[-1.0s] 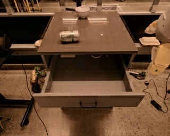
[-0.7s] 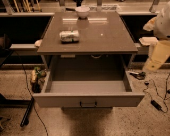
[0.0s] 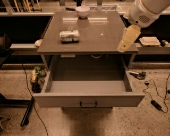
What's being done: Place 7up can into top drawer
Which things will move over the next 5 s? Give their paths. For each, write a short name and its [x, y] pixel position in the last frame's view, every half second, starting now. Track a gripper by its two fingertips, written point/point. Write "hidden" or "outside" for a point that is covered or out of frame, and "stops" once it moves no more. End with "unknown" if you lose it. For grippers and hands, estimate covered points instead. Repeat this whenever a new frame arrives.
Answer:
silver and green 7up can: [70, 36] [70, 36] [70, 36] [70, 36] [70, 36] [70, 36] [70, 36] [69, 37] [70, 36] [76, 41] [83, 45]
robot gripper: [120, 51]/[124, 16] [108, 43]/[115, 13] [100, 41]/[109, 14] [93, 42]/[102, 18] [83, 44]/[91, 22] [74, 46]/[82, 25] [69, 46]/[76, 26] [70, 43]/[74, 31] [71, 41]/[74, 32] [78, 46]/[81, 36] [86, 51]/[89, 40]

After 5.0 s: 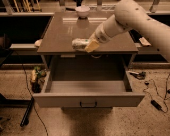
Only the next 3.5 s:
silver and green 7up can: [83, 45] [87, 53] [86, 57] [81, 65] [76, 73] [72, 78] [71, 79] [72, 78]
robot gripper: [86, 51]/[89, 40] [90, 59]/[93, 47] [88, 63]/[91, 51] [83, 71]/[87, 59] [79, 78]/[82, 67] [75, 84]/[78, 73] [74, 85]/[77, 74] [74, 84]/[78, 73]

